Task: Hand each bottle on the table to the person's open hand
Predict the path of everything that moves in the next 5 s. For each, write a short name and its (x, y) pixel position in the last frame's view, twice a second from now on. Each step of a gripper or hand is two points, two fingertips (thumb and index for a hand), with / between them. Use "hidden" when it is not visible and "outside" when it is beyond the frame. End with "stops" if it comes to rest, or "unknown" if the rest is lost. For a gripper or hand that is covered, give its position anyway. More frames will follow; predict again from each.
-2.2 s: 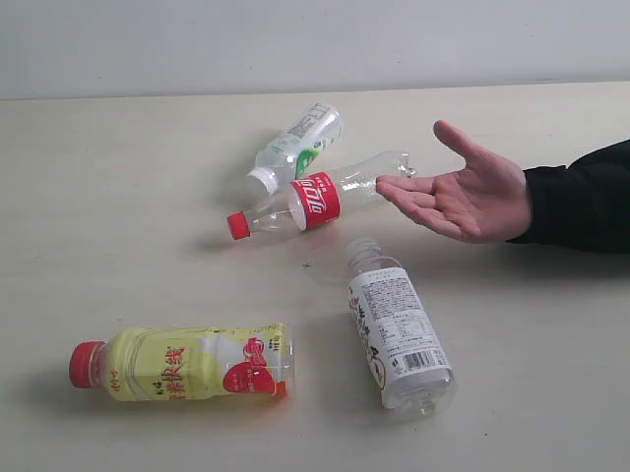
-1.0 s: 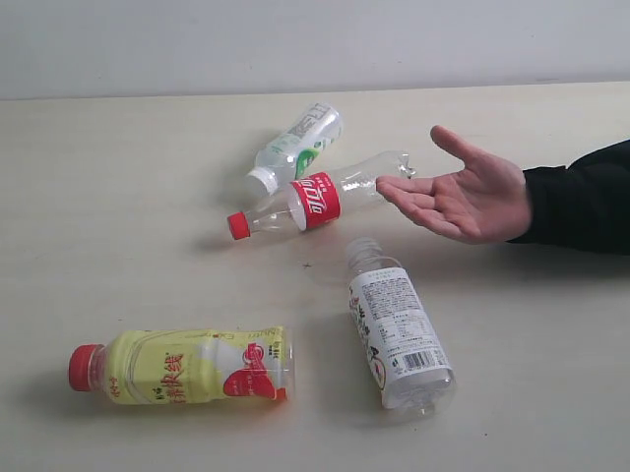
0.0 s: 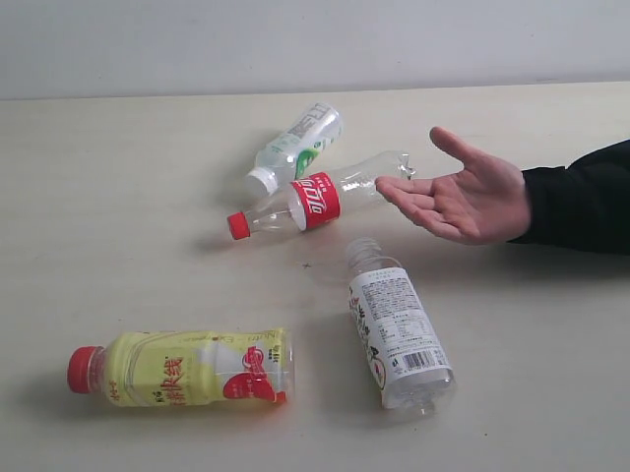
yellow bottle with red cap: (184, 369) (184, 369) (184, 369) (184, 369) (184, 369) (184, 369) (184, 369) (183, 372) (182, 375) (169, 337) (150, 273)
robot's right gripper: outside outside outside outside (488, 217)/(491, 213) (359, 299)/(371, 258) (240, 392)/(245, 306) (199, 400)/(211, 321) (212, 429)/(222, 350) (188, 406)/(205, 340) (136, 343)/(181, 282)

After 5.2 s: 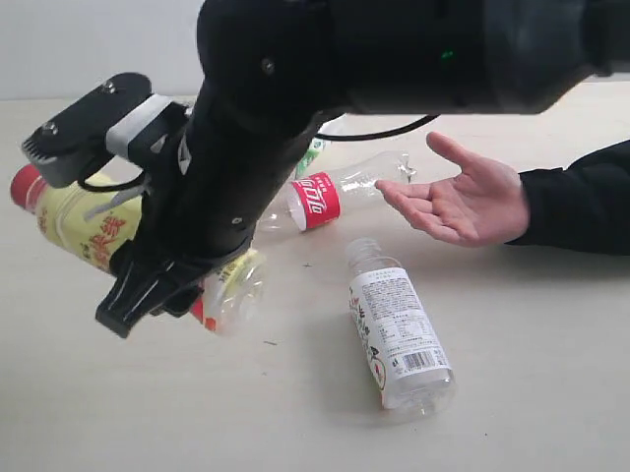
yellow bottle with red cap: (142, 248) (393, 142) (496, 153) (486, 174) (481, 185) (479, 185) stops
person's hand: (430, 137)/(376, 183) (431, 137)/(376, 183) (434, 138)/(378, 179) (438, 141)/(380, 172) (442, 145)/(378, 179) (443, 146)/(380, 175) (445, 147)/(380, 176) (446, 147)/(381, 175) (446, 147)/(380, 176) (446, 147)/(380, 176) (454, 141)/(390, 161)
robot's right gripper: (140, 307)/(192, 247) (358, 161)/(415, 133) (474, 200)/(535, 190) (448, 202)/(505, 195) (444, 216)/(499, 209) (443, 210)/(499, 203) (437, 211)/(506, 203) (436, 205)/(505, 196) (447, 159)/(521, 148) (518, 45)/(565, 41) (574, 136)/(575, 136)

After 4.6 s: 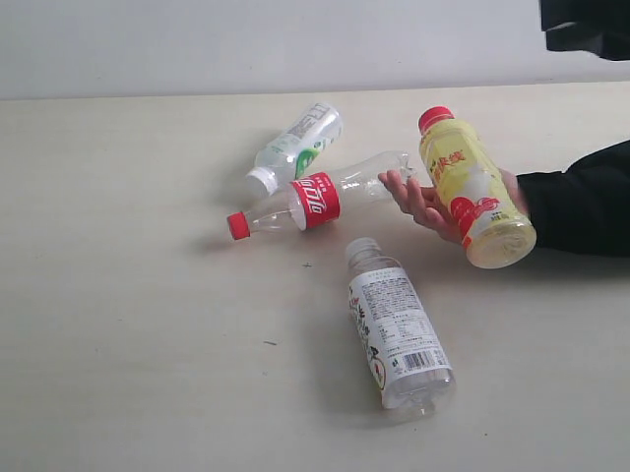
person's hand: (446, 147)/(380, 176) (456, 139)/(392, 157) outside outside outside outside outside (575, 20)/(504, 31) (442, 101)/(374, 158) (440, 107)/(375, 163) (438, 109)/(377, 153)
robot's right gripper: (545, 31)/(584, 28) (555, 185)/(555, 185) (549, 230)/(549, 230) (568, 240)/(569, 240) (575, 245)/(575, 245) (576, 243)/(577, 243) (567, 250)/(568, 250) (562, 255)/(562, 255) (558, 255)/(560, 254) (372, 154)/(419, 139) (388, 318)/(453, 282)

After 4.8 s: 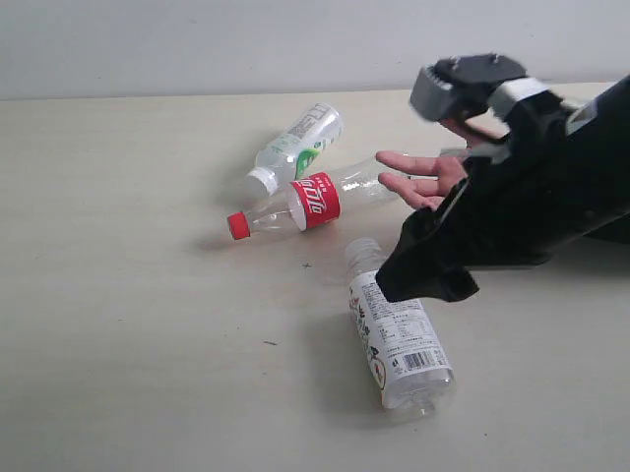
clear bottle with white label: (398, 329) (398, 329) (401, 328) (404, 326) (417, 296) (445, 221) (501, 177) (497, 161) (472, 164) (469, 171) (467, 173)
person's hand: (439, 110)/(377, 155) (437, 107)/(378, 148) (435, 112)/(378, 151) (433, 116)/(378, 153) (432, 119)/(378, 154) (433, 120)/(379, 154) (434, 121)/(380, 154) (441, 119)/(389, 151) (451, 119)/(398, 147) (458, 120)/(400, 146) (457, 122)/(399, 147)
robot's right gripper: (383, 289)/(442, 256) (380, 328)/(450, 297) (363, 333)/(431, 308) (370, 339)/(423, 320) (375, 336)/(427, 312) (390, 267)/(446, 238) (462, 146)/(527, 123) (451, 188)/(508, 173) (430, 175)/(484, 163) (430, 175)/(484, 163) (416, 165)/(490, 150)

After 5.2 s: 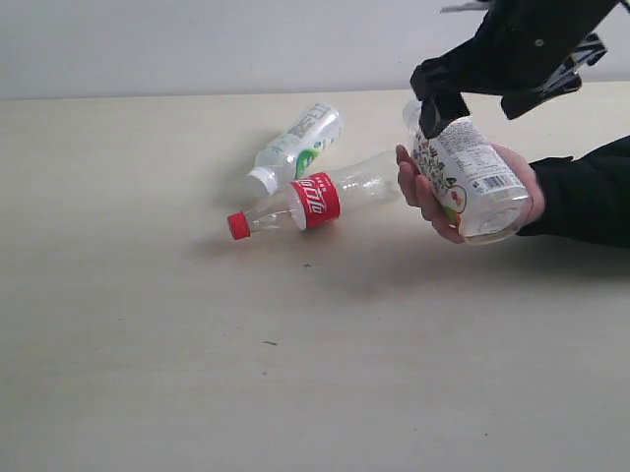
clear bottle with white label: (467, 173) (471, 150) hidden hidden hidden hidden hidden hidden hidden hidden hidden
person's hand: (457, 123)/(399, 147) (459, 85)/(404, 131) outside outside outside outside outside outside (462, 51)/(396, 87) (447, 73)/(382, 112) (433, 94)/(373, 131)
robot's right gripper: (424, 131)/(500, 114) (560, 97)/(561, 97) outside outside outside outside stops

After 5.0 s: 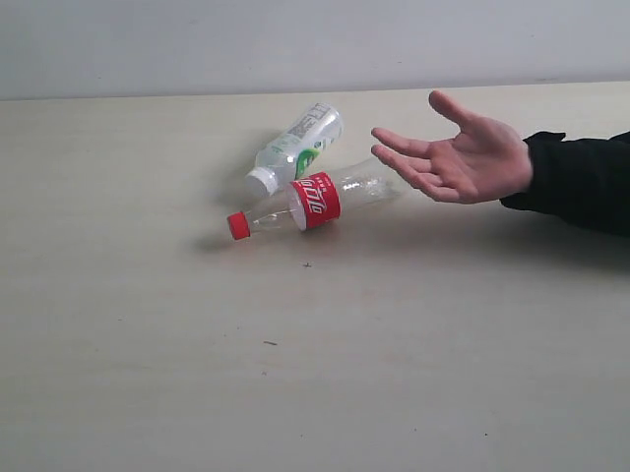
person's hand: (433, 94)/(373, 131) (431, 101)/(373, 140) (433, 122)/(372, 161) (436, 126)/(372, 185) (436, 126)/(372, 187) (436, 129)/(373, 187) stops
robot's right gripper: outside outside (480, 74)/(480, 74) (372, 131)/(384, 91) (329, 152)/(325, 90) (325, 173)/(321, 117) (324, 172)/(319, 115) (323, 212)/(308, 156) (318, 228)/(302, 174) (319, 235)/(305, 189) (315, 221)/(305, 180)

